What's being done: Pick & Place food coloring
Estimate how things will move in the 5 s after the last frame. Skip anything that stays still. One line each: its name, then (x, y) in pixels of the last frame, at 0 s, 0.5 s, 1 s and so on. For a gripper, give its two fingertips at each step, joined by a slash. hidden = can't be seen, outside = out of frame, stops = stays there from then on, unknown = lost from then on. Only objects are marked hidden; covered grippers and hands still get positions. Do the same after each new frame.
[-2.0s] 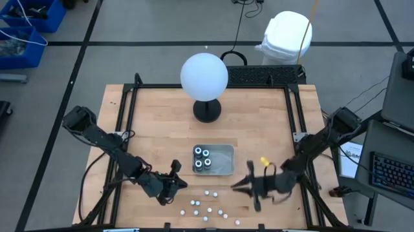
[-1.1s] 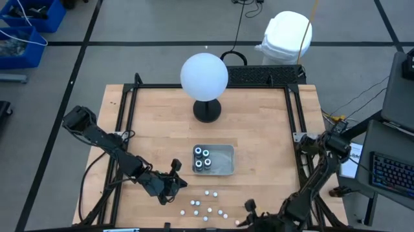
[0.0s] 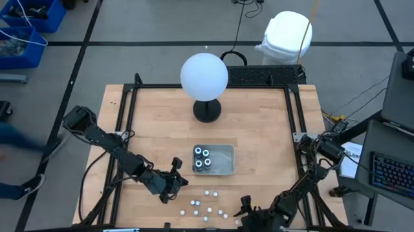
small white cap: (237, 222) (237, 222) (237, 222) (237, 222) (229, 189) (222, 162) (218, 157) (217, 158) hidden hidden (217, 160)
robot's right gripper: (237, 228)/(234, 217) (236, 228)/(234, 219) (237, 228)/(235, 222) (237, 225)/(236, 222) (230, 207)/(230, 204) (219, 158)/(219, 156) (217, 158)/(217, 156) (217, 159)/(217, 157) (214, 158)/(215, 156) stops

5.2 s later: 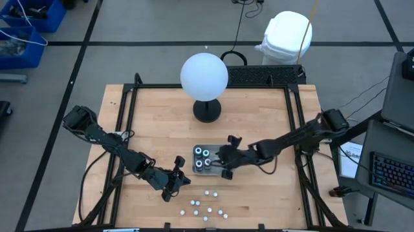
robot's left gripper: (192, 181)/(191, 183) (191, 182)/(190, 183) (192, 193)/(192, 195) (184, 220)/(183, 221) (184, 214)/(184, 216) (186, 208)/(184, 219) stops
robot's right gripper: (214, 160)/(216, 154) (228, 171)/(227, 169) (242, 159)/(242, 159) (249, 157)/(249, 157) stops

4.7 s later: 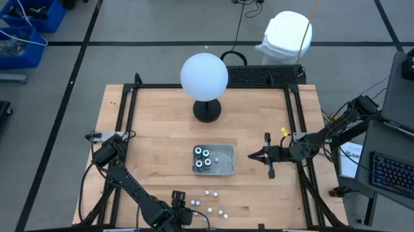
robot's left gripper: (186, 208)/(184, 219) (187, 209)/(185, 220) (183, 209)/(182, 219) (184, 212)/(183, 217) (183, 214)/(182, 217) (193, 200)/(192, 204) (211, 170)/(210, 174) (225, 160)/(224, 163) (227, 158)/(227, 161) (224, 159)/(223, 162) (224, 158)/(223, 162)

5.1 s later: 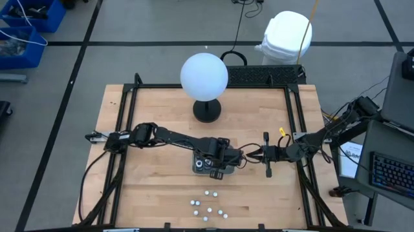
robot's left gripper: (224, 157)/(223, 161) (225, 157)/(224, 161) (226, 158)/(225, 161) (225, 158)/(224, 161) (226, 155)/(224, 163) (215, 156)/(212, 164) (190, 149)/(190, 150) (175, 152)/(175, 152) (167, 148)/(167, 148) stops
robot's right gripper: (246, 155)/(246, 155) (246, 155)/(246, 155) (246, 155)/(246, 155) (246, 155)/(246, 155) (246, 155)/(246, 155) (246, 155)/(246, 155) (246, 154)/(246, 154) (246, 155)/(246, 155) (243, 154)/(243, 154) (227, 184)/(227, 184) (224, 220)/(224, 220)

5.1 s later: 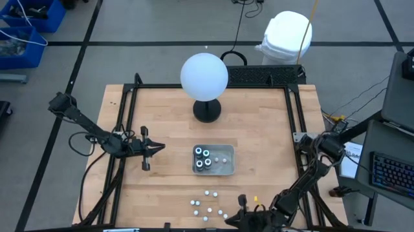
robot's right gripper: (225, 222)/(225, 221) (225, 224)/(224, 217) (228, 221)/(226, 214) (222, 223)/(221, 216) (220, 229)/(218, 218) outside/(222, 222) (224, 224)/(223, 213) (224, 223)/(224, 212) (224, 221)/(224, 211) stops

